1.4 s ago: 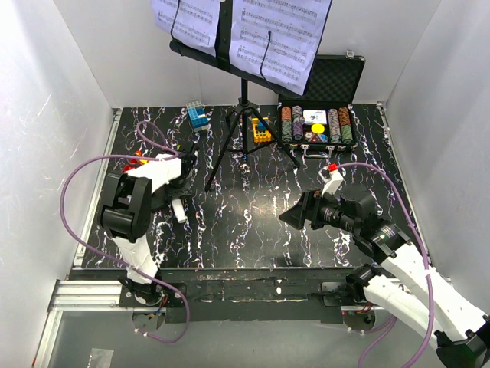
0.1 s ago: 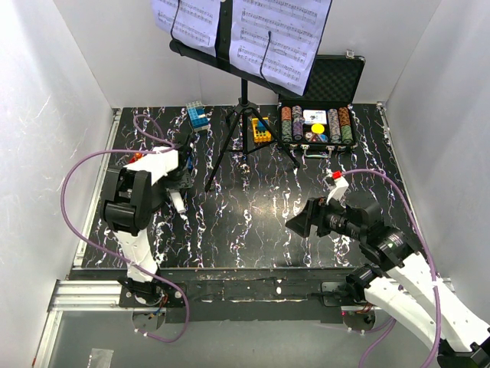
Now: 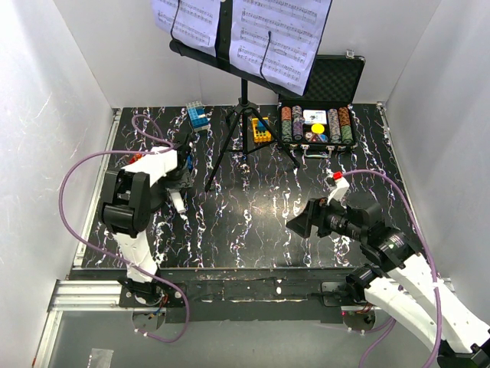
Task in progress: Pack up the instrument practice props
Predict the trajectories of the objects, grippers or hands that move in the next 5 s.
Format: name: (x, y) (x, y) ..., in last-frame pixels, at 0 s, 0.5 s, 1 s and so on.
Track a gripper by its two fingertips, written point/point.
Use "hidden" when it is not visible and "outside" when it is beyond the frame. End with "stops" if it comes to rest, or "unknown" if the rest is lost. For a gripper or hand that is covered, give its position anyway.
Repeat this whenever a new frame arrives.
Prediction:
robot's left gripper: (165, 195)/(180, 192) (195, 175)/(212, 172) (198, 159)/(222, 157) (210, 119)/(233, 123) (237, 62)/(258, 70) (248, 67)/(265, 73) (248, 64)/(266, 71) (248, 61)/(266, 69) (251, 58)/(266, 66) (257, 62)/(270, 67) (263, 60)/(269, 63)
robot's right gripper: (287, 223)/(304, 219) (287, 224)/(304, 220) (292, 216)/(309, 211) (306, 143)/(328, 138) (306, 105)/(324, 102) (300, 99)/(313, 97) (295, 91)/(309, 90) (291, 86)/(302, 85) (294, 83)/(294, 83) stops

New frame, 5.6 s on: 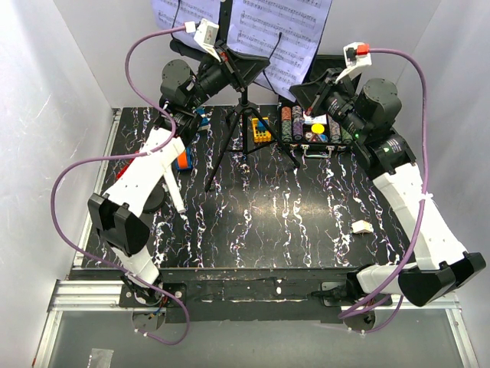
sheet music page: (277, 42) (320, 49) (347, 79) (340, 130) (304, 182) (306, 205) (316, 203) (321, 191) (334, 196) (333, 202) (333, 202)
robot's left gripper: (269, 60)/(269, 61) (263, 62)/(264, 63) (263, 64)/(264, 65) (249, 67)/(266, 77) (211, 121)/(228, 133) (211, 151)/(228, 155) (213, 156)/(229, 158) (214, 161)/(229, 163) (215, 166)/(230, 167) (215, 168)/(231, 168) (214, 173)/(230, 173)
robot's right gripper: (292, 87)/(292, 87) (319, 95)/(319, 95) (349, 155)/(349, 155) (345, 195)/(345, 195) (318, 225)/(318, 225) (313, 233)/(313, 233) (332, 226)/(332, 226) (318, 224)/(318, 224) (319, 221)/(323, 227) (317, 216)/(327, 225) (308, 216)/(316, 222)

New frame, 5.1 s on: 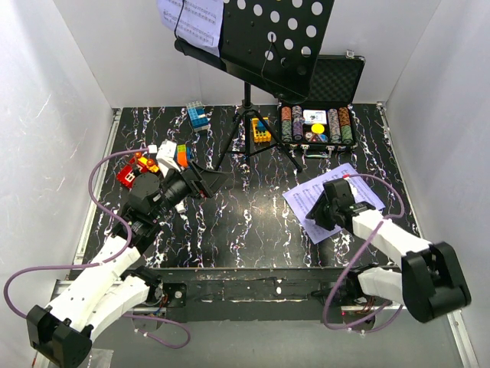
sheet music page: (192, 21) (192, 21) (192, 21) (192, 21) (192, 21) (192, 21) (192, 21) (192, 21) (189, 27) (186, 33) (178, 43)
black tripod music stand: (251, 68) (251, 68) (251, 68) (251, 68) (251, 68) (251, 68) (251, 68) (251, 68) (254, 75) (256, 82) (254, 90)
robot's left gripper: (214, 173)/(230, 173) (213, 175)/(229, 175) (195, 142)/(217, 145) (200, 157)/(226, 157) (210, 153)/(235, 160) (217, 143)/(240, 150) (224, 149)/(234, 152) (225, 149)/(230, 151) (229, 154)/(234, 156) (234, 172)/(238, 174) (233, 188)/(237, 189)
robot's right gripper: (308, 216)/(316, 221) (323, 205)/(330, 210) (294, 170)/(304, 170) (273, 165)/(289, 163) (279, 142)/(294, 139) (275, 138)/(288, 136) (267, 136)/(277, 133) (270, 135)/(275, 134) (274, 140)/(279, 139) (276, 151)/(281, 149) (278, 162)/(282, 160)

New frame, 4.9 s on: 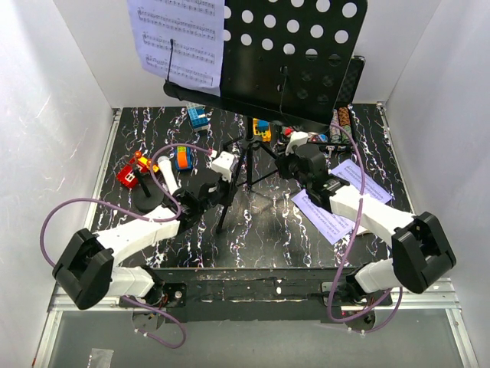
sheet music page: (178, 42) (174, 47) (169, 49) (168, 49) (168, 49) (168, 49) (168, 49) (169, 48) (167, 48) (164, 48) (162, 48)
robot's left gripper: (233, 186)/(237, 188) (234, 194)/(238, 196) (230, 198)/(236, 200) (215, 187)/(239, 196) (165, 167)/(192, 176) (149, 115)/(177, 117) (143, 104)/(173, 102) (140, 97)/(171, 94) (138, 95)/(160, 93) (139, 95)/(168, 92) (139, 96)/(168, 93)
robot's right gripper: (277, 161)/(282, 159) (281, 166)/(281, 166) (276, 171)/(287, 168) (275, 191)/(286, 185) (239, 213)/(249, 201) (204, 133)/(231, 118) (211, 103)/(240, 94) (192, 97)/(219, 88) (202, 93)/(207, 91) (200, 96)/(209, 93) (203, 91)/(209, 89)

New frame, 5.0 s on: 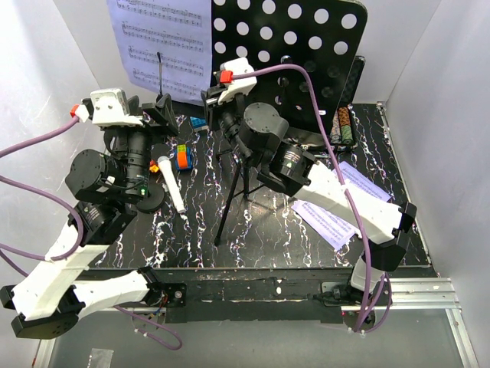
sheet music page: (162, 48) (165, 48) (165, 48) (166, 46) (167, 45) (167, 45) (166, 46) (165, 46) (169, 46) (181, 48) (177, 48)
robot's left gripper: (139, 96)/(168, 93) (141, 97)/(167, 95) (137, 97)/(167, 94) (138, 97)/(169, 94) (139, 98)/(170, 94) (142, 99)/(172, 96) (143, 100)/(174, 98) (142, 102)/(173, 99) (136, 101)/(170, 98) (140, 93)/(175, 91) (129, 85)/(157, 82)
robot's right gripper: (202, 92)/(209, 89) (208, 92)/(208, 92) (215, 95)/(233, 89) (195, 96)/(223, 87) (195, 96)/(221, 90) (188, 97)/(215, 91) (185, 98)/(205, 92) (190, 86)/(201, 83) (195, 88)/(195, 88) (207, 91)/(207, 91) (206, 92)/(206, 92)

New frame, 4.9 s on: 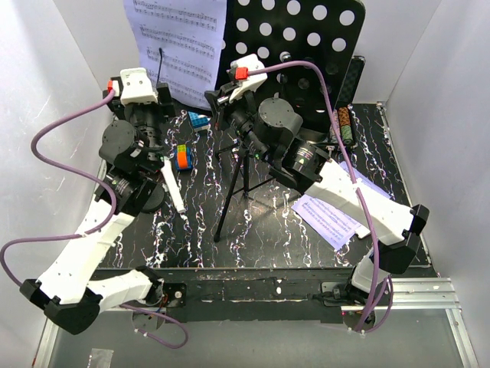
sheet music page: (177, 48) (178, 48) (178, 48) (189, 51) (228, 60) (251, 140) (265, 223) (297, 221) (311, 200) (325, 179) (341, 186)
robot's left gripper: (128, 86)/(157, 82) (151, 85)/(160, 84) (159, 85)/(161, 85) (160, 86)/(163, 87) (160, 87)/(163, 88) (133, 89)/(169, 90) (113, 121)/(148, 119) (129, 135)/(159, 132) (139, 133)/(166, 131) (151, 140)/(177, 138) (164, 148)/(187, 146)
robot's right gripper: (206, 92)/(206, 92) (206, 92)/(206, 92) (211, 89)/(211, 89) (226, 96)/(226, 96) (268, 108)/(268, 108) (298, 183)/(298, 183) (301, 227)/(301, 227) (323, 205)/(323, 205) (345, 156)/(345, 156) (334, 181)/(334, 181) (344, 209)/(344, 209)

